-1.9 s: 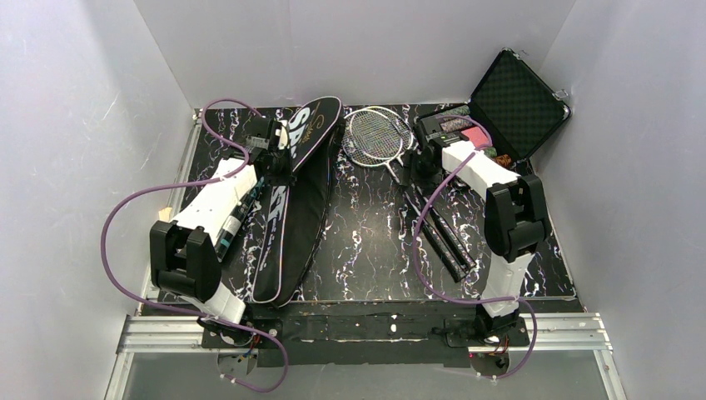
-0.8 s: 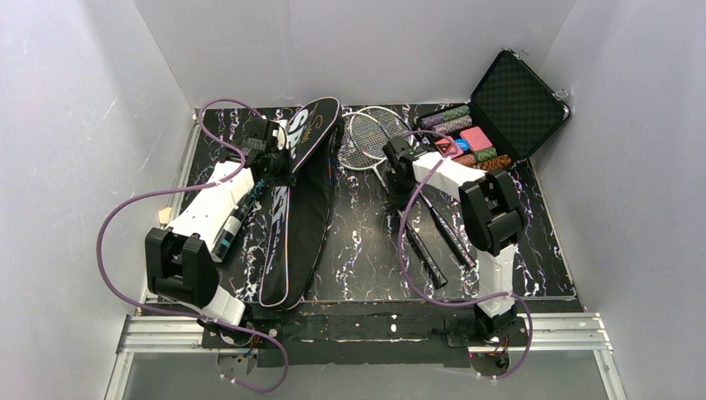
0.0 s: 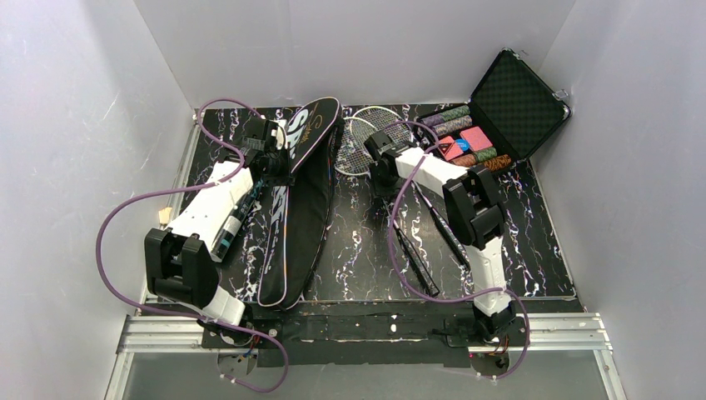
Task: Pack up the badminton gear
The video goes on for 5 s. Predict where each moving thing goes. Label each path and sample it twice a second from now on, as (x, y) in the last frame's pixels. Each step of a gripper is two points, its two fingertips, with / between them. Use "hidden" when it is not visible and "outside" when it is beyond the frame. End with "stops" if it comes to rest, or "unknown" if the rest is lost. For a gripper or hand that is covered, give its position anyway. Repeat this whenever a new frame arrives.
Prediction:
black racket bag: (302, 198) (302, 198) (300, 197) (297, 200) (305, 204) (311, 209) (313, 214) stops
white badminton racket: (386, 204) (394, 210) (391, 236) (392, 269) (361, 242) (347, 225) (337, 220) (330, 220) stops
left gripper: (290, 180)/(287, 185) (290, 180)/(287, 185) (291, 181)/(288, 185) (297, 185)/(294, 189) (302, 185)/(298, 189) (307, 187)/(303, 192) (311, 192)/(308, 197) (315, 195)/(311, 200) stops
right gripper: (382, 199)/(387, 197) (390, 203)/(396, 202) (389, 237)/(394, 235) (388, 268)/(394, 266) (359, 246)/(364, 243) (343, 222)/(348, 220) (332, 210)/(338, 208) (335, 206)/(343, 209) (348, 209)/(359, 218) (344, 235)/(356, 243) (340, 262)/(353, 267)

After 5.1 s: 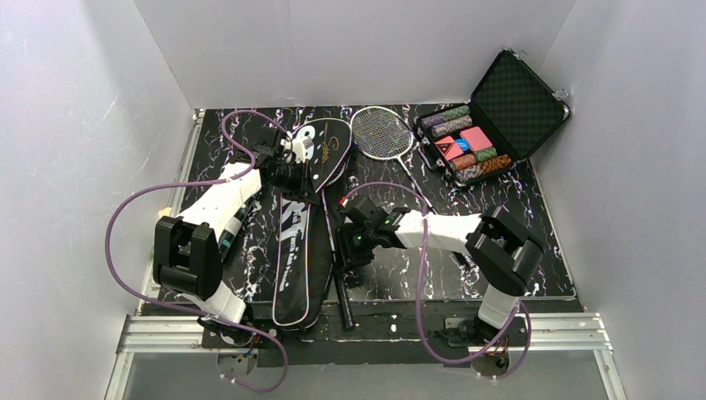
white badminton racket: (415, 186) (415, 186) (415, 186) (415, 186) (413, 186) (397, 193) (404, 195) (415, 230) (411, 257) (417, 269) (420, 281)
right gripper: (339, 266)/(352, 272) (336, 264)/(349, 269) (343, 243)/(357, 248) (401, 186)/(417, 187) (409, 198)/(422, 195) (397, 203)/(403, 202) (406, 204)/(412, 203) (420, 243)/(426, 240) (421, 271)/(427, 269) (426, 281)/(431, 279) (430, 291)/(436, 287)

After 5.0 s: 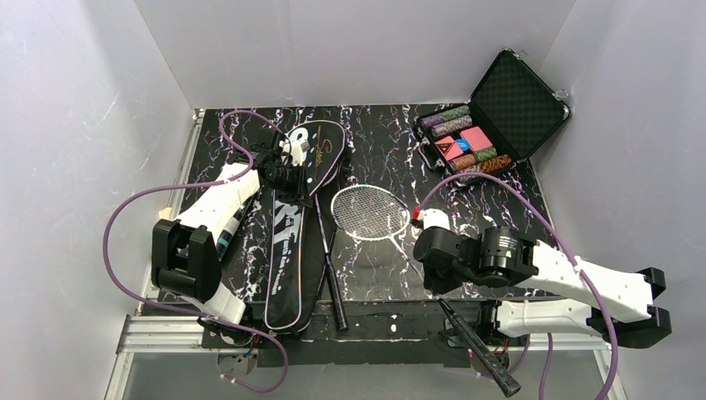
black racket bag: (303, 219) (303, 219) (303, 219) (302, 220) (300, 221) (299, 222) (299, 222) (299, 222) (300, 222) (308, 226) (316, 227)
white badminton racket: (419, 281) (396, 273) (372, 260) (347, 236) (330, 230) (321, 225) (321, 225) (321, 225) (322, 226) (325, 230) (324, 234)
left gripper: (309, 200)/(306, 204) (309, 200)/(306, 204) (309, 200)/(306, 204) (307, 199)/(304, 204) (306, 199)/(302, 204) (306, 200)/(303, 204) (307, 200)/(303, 204) (307, 200)/(304, 204) (309, 201)/(305, 205) (316, 207)/(312, 211) (330, 208)/(327, 212)
right gripper: (430, 291)/(436, 287) (399, 282)/(405, 278) (369, 268)/(375, 264) (346, 247)/(351, 243) (327, 238)/(333, 235) (323, 222)/(332, 222) (337, 211)/(350, 217) (335, 205)/(347, 212) (335, 206)/(341, 210) (342, 205)/(346, 209) (353, 205)/(356, 209)

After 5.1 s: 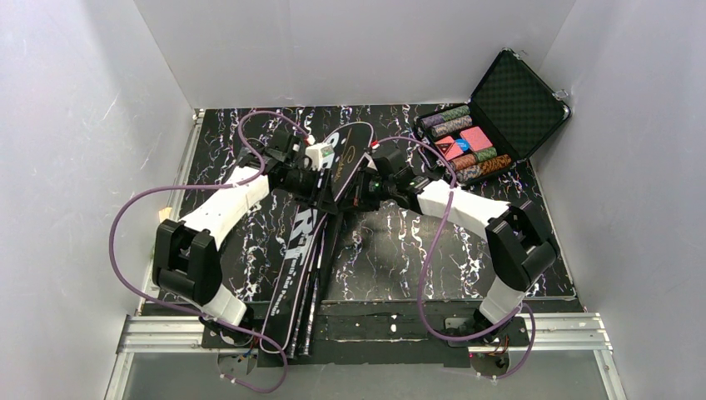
black racket bag: (317, 228) (325, 230) (329, 230) (329, 232) (333, 237) (335, 239) stops
white badminton racket: (319, 233) (325, 234) (328, 235) (328, 236) (331, 240) stops
white badminton racket: (324, 234) (330, 235) (332, 236) (332, 237) (334, 241) stops
left gripper: (332, 208)/(329, 212) (346, 217)/(342, 221) (348, 220)/(344, 223) (346, 221)/(342, 224) (343, 227)/(339, 230) stops
right gripper: (354, 204)/(357, 209) (358, 203)/(361, 208) (360, 201)/(363, 206) (362, 200)/(366, 205) (382, 189)/(388, 196) (397, 174)/(404, 182) (399, 178)/(404, 184) (406, 189)/(411, 195) (404, 194)/(415, 204) (400, 197)/(411, 206) (395, 199)/(405, 207)

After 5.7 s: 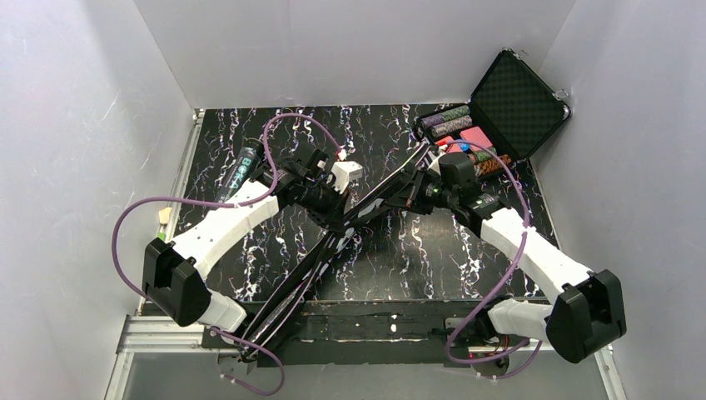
right gripper: (388, 202)/(397, 209) (412, 205)/(416, 210) (414, 200)/(418, 204) (415, 193)/(420, 198) (408, 180)/(419, 192) (397, 176)/(412, 188) (394, 179)/(407, 189) (394, 178)/(404, 186) (396, 177)/(402, 183) (387, 185)/(393, 191) (372, 199)/(377, 205)

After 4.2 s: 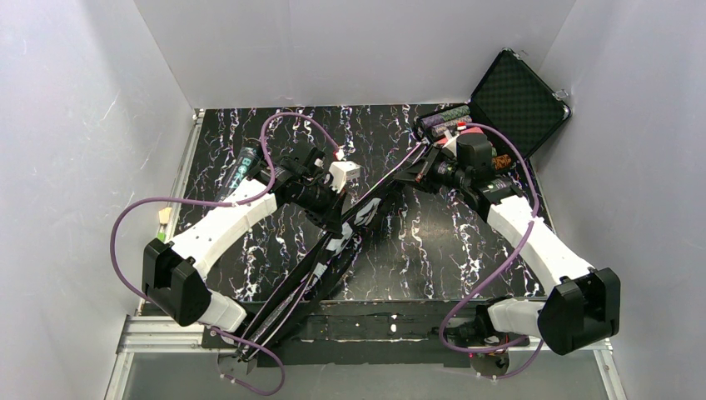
black racket bag: (339, 240) (337, 241) (336, 242) (335, 243) (333, 244) (333, 243) (339, 229) (359, 209) (359, 204) (366, 214) (365, 214)
left gripper: (342, 229)/(338, 232) (343, 228)/(338, 232) (344, 228)/(339, 231) (348, 217)/(343, 220) (354, 196)/(350, 199) (356, 194)/(352, 198) (362, 177)/(357, 180) (345, 145)/(343, 150) (330, 133)/(329, 138) (316, 167)/(309, 172) (329, 229)/(308, 235)
right gripper: (396, 177)/(402, 182) (381, 191)/(386, 197) (366, 205)/(370, 211) (356, 212)/(360, 217) (350, 211)/(355, 217) (350, 211)/(354, 217) (352, 207)/(356, 213) (350, 218)/(354, 224) (357, 235)/(362, 240) (367, 242)/(371, 246) (371, 242)/(376, 246)

